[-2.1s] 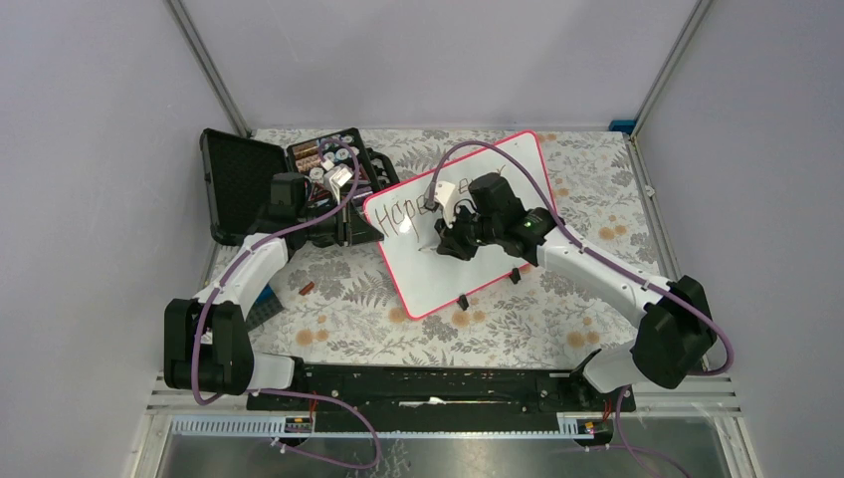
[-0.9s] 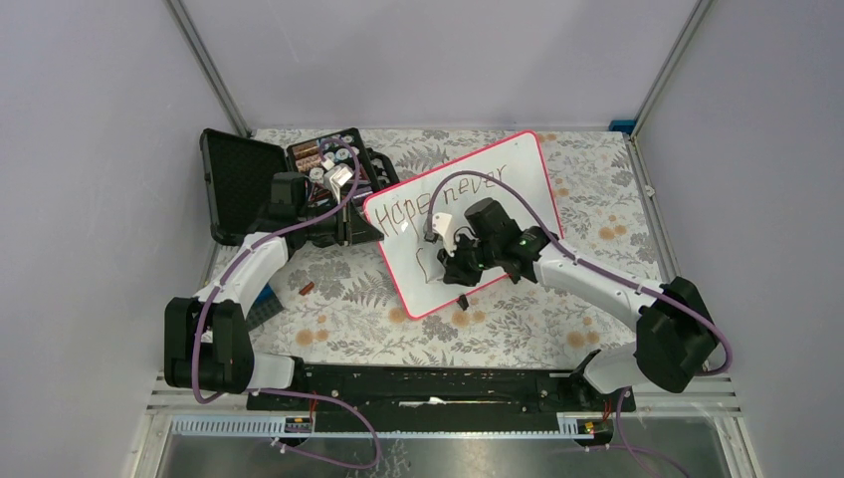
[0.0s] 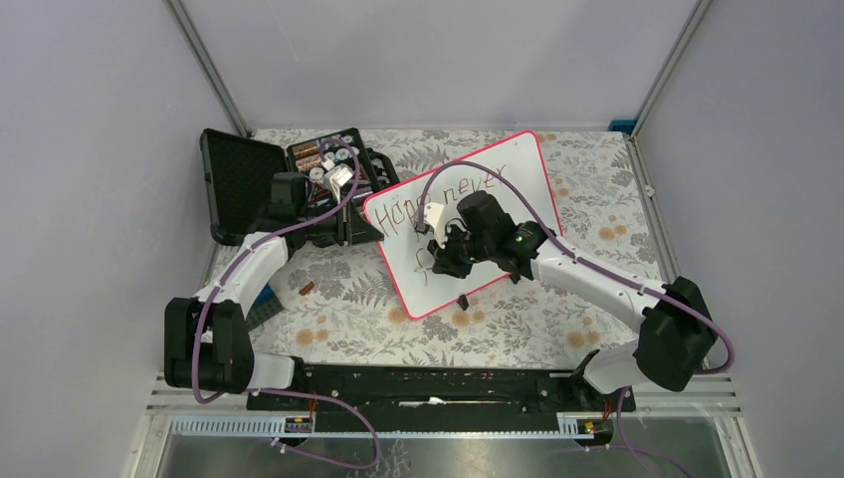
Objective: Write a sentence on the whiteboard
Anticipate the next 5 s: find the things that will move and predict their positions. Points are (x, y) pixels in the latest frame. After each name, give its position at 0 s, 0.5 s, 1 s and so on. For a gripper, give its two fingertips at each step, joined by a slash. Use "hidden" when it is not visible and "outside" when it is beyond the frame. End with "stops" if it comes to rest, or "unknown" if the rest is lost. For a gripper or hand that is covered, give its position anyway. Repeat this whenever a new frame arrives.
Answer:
white marker pen: (435, 267) (443, 261) (450, 259) (456, 255) (458, 254) (457, 255) (456, 256) (451, 260) (450, 265) (453, 264) (456, 261)
robot's right gripper: (434, 269)/(435, 266) (441, 264)/(442, 261) (447, 264)/(448, 261) (456, 255)/(457, 252) (455, 255)/(456, 252) (455, 260)/(456, 258) (455, 259)/(456, 257) (449, 263)/(451, 261) (448, 266)/(449, 264) (451, 268)/(452, 266) (455, 263)/(457, 261)

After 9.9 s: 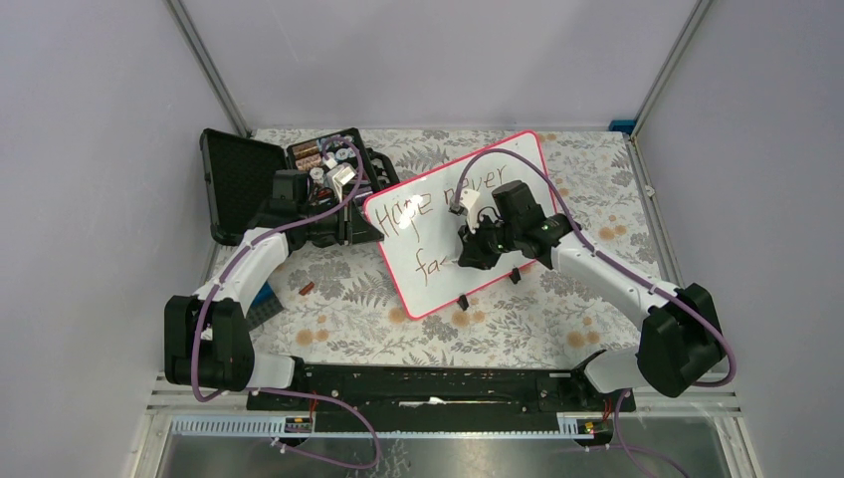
white marker pen: (462, 260) (465, 263) (468, 251) (469, 239) (469, 246) (468, 253) (469, 259) (472, 263) (478, 255) stops
robot's right gripper: (460, 262)/(461, 260) (463, 265)/(465, 263) (465, 253)/(467, 250) (468, 237)/(470, 235) (467, 244)/(469, 242) (467, 255)/(468, 253) (467, 261)/(468, 259) (472, 265)/(473, 262) (477, 256)/(478, 254) stops

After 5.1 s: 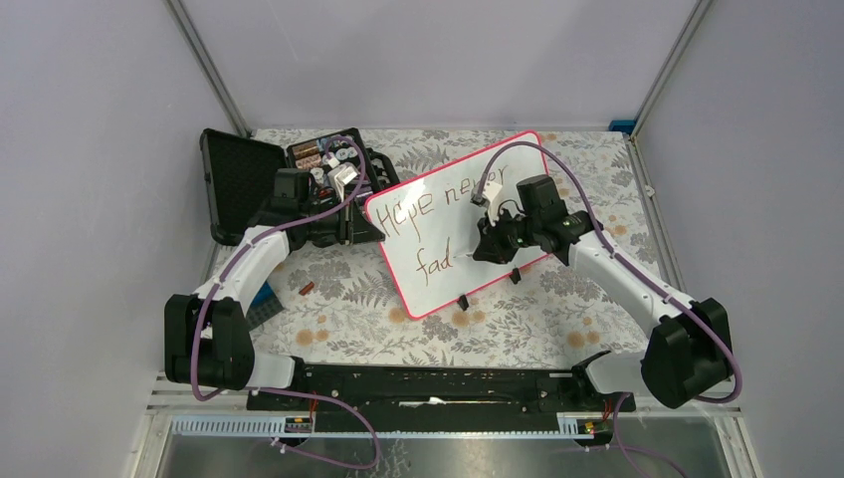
white marker pen: (476, 255) (480, 252) (483, 250) (485, 247) (484, 244) (475, 248) (476, 256) (481, 257) (487, 254) (493, 249) (495, 243)
robot's right gripper: (474, 256)/(476, 254) (474, 256)/(475, 254) (482, 253)/(484, 251) (485, 250)/(486, 248) (482, 248)/(483, 246) (473, 252)/(475, 250) (473, 259)/(474, 257) (479, 260)/(481, 258) (484, 259)/(486, 257) (495, 250)/(497, 247) (493, 246)/(495, 244)

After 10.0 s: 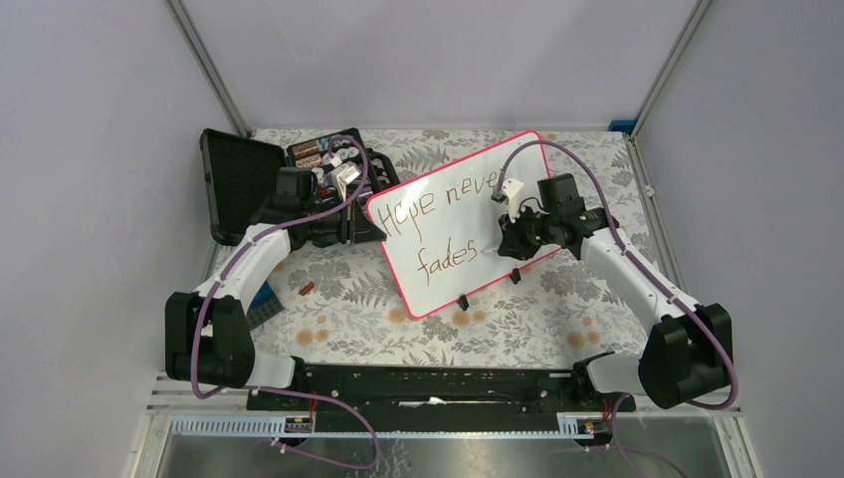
white marker pen: (501, 248) (501, 247) (501, 247) (497, 243) (495, 246) (493, 246) (491, 244) (491, 244) (490, 244) (483, 247) (472, 251)
red marker cap: (306, 288) (306, 288) (306, 288) (306, 288) (306, 288) (306, 288) (306, 288) hidden hidden hidden (400, 244)
robot's left gripper: (385, 236)/(387, 236) (385, 236)/(386, 236) (385, 236)/(387, 236) (380, 232)/(389, 240) (319, 216)/(337, 230) (295, 269)/(310, 280) (292, 282)/(305, 292) (301, 286)/(309, 293) (309, 291)/(310, 292) (318, 228)/(319, 229) (402, 252)/(403, 254)
robot's right gripper: (500, 251)/(502, 249) (501, 250)/(503, 248) (501, 250)/(503, 249) (493, 245)/(494, 243) (488, 247)/(489, 245) (485, 247)/(486, 245) (483, 246)/(484, 245) (483, 246)/(484, 245) (483, 247)/(484, 245) (478, 241)/(479, 239) (471, 254)/(472, 253)

